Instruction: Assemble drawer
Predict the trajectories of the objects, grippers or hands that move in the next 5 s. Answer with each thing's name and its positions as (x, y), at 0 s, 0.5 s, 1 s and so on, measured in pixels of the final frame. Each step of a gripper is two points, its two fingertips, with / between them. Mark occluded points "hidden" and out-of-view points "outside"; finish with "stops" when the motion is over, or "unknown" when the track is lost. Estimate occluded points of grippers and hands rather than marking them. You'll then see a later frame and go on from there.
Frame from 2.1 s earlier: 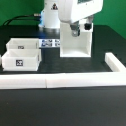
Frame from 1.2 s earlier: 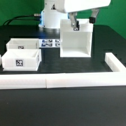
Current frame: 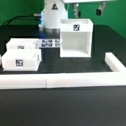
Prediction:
white drawer housing: (76, 38) (76, 38) (76, 38) (77, 38) (79, 38) (82, 38) (82, 40) (84, 46) (86, 49) (88, 52) (87, 50)
gripper: (80, 17)/(97, 15) (80, 17)/(97, 16) (79, 18)/(97, 18) (87, 25)/(104, 25) (91, 25)/(100, 25) (95, 25)/(96, 25) (94, 26)/(95, 26) (98, 32)/(99, 32) (102, 35)/(103, 35) (103, 35)/(105, 35) (101, 35)/(103, 35)

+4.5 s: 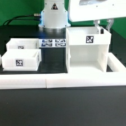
white drawer housing: (88, 52) (87, 50) (85, 48) (89, 47) (93, 46) (97, 49) (100, 52) (103, 54) stops
gripper: (103, 35)/(105, 35) (101, 35)/(103, 35) (104, 34)/(105, 34) (103, 34)/(104, 34) (105, 34)/(105, 34) (106, 38)/(107, 38) (111, 43)/(112, 43) (114, 44)/(115, 45) (112, 44)/(116, 46) (110, 42)/(119, 45) (101, 26)/(117, 25)

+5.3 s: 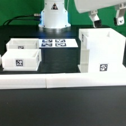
white drawer with knob: (21, 60) (21, 60) (21, 60) (21, 60) (21, 60) (21, 60) (21, 60) (21, 60) (21, 60) (22, 60) (26, 55)
gripper: (99, 27)/(117, 25) (84, 23)/(109, 20) (55, 23)/(78, 20) (36, 30)/(59, 27) (27, 36)/(49, 34) (26, 47)/(47, 46) (26, 55)/(46, 55) (29, 61)/(48, 61) (35, 61)/(43, 61) (38, 61)/(40, 61) (44, 56)/(45, 56)

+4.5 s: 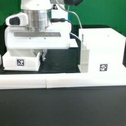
white drawer with knob: (22, 60) (26, 55) (30, 51) (32, 51) (32, 53) (42, 56) (46, 58) (53, 59) (54, 60) (57, 62) (60, 63)
gripper: (38, 61)/(40, 61) (44, 56)/(45, 56) (47, 50)/(48, 50) (44, 51)/(46, 51) (41, 52)/(42, 52) (47, 53)/(47, 52) (45, 54)/(45, 54) (47, 56)/(47, 55) (48, 57)/(48, 56) (53, 59)/(54, 58) (53, 61)/(53, 60)

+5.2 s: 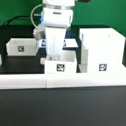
white drawer with knob: (60, 63) (62, 64) (65, 64) (68, 64) (69, 64) (69, 64) (70, 64) (72, 64) (71, 64) stops
gripper: (55, 60)/(55, 60) (54, 61)/(54, 60) (61, 61)/(61, 60) (63, 61)/(63, 61) (62, 62)/(62, 61) (63, 61)/(63, 61) (62, 62)/(62, 61) (64, 62)/(64, 61) (64, 62)/(64, 61) (64, 62)/(64, 61) (62, 62)/(62, 61)

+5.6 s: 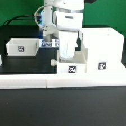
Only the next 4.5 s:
white drawer with knob: (71, 64) (72, 64) (73, 65) (74, 65) stops
gripper: (63, 61)/(63, 60) (63, 61)/(63, 60) (65, 62)/(65, 61) (67, 62)/(67, 61) (66, 62)/(66, 61) (66, 60)/(66, 52) (53, 52)/(53, 45) (37, 53)/(38, 45) (37, 62)/(37, 53) (45, 66)/(46, 56)

